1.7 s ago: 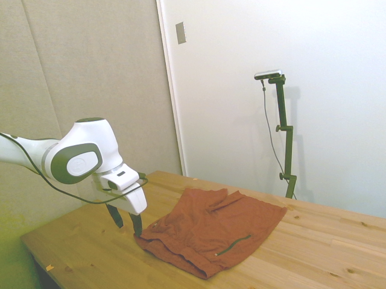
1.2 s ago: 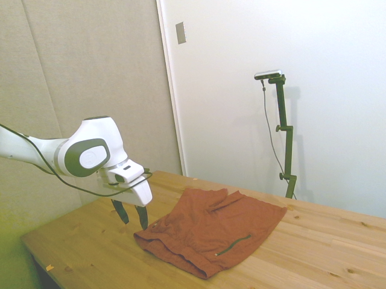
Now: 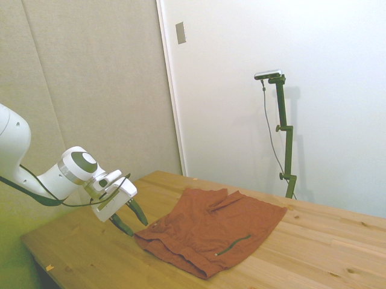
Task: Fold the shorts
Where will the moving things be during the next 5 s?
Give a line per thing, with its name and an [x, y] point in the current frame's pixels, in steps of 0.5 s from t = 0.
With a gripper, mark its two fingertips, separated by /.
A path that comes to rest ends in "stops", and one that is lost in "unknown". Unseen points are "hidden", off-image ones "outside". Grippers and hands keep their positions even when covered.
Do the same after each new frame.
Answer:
rust-orange shorts: [211, 229] [211, 229] [211, 229] [212, 229] [213, 228] [215, 228] [217, 230] [220, 233] [222, 236] stops
gripper: [145, 223]/[133, 233] [153, 227]/[140, 236] [152, 229]/[142, 236] [148, 232]/[143, 235] [145, 222]/[145, 223] [164, 198]/[164, 198] [181, 221]/[181, 221] [202, 256]/[202, 256] [212, 267]/[209, 267] [203, 219]/[191, 221] [182, 194]/[168, 205]

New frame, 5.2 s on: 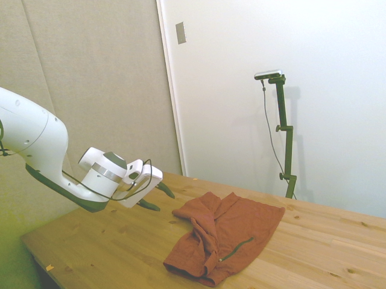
gripper: [171, 198]/[158, 209] [170, 202]/[157, 213] [179, 201]/[166, 212] [173, 185]/[162, 197] [183, 199]/[171, 211] [194, 201]/[181, 212] [197, 199]/[185, 210] [194, 199]/[182, 210] [193, 201]/[181, 210] [196, 204]/[190, 209] [195, 206]/[193, 207]

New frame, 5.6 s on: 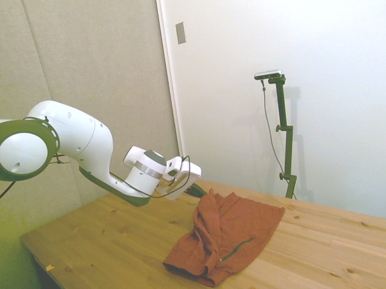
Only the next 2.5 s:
gripper: [208, 195]/[208, 195] [234, 192]/[234, 192] [254, 188]/[254, 188] [280, 194]/[280, 194] [281, 189]/[280, 189] [219, 194]/[209, 195]

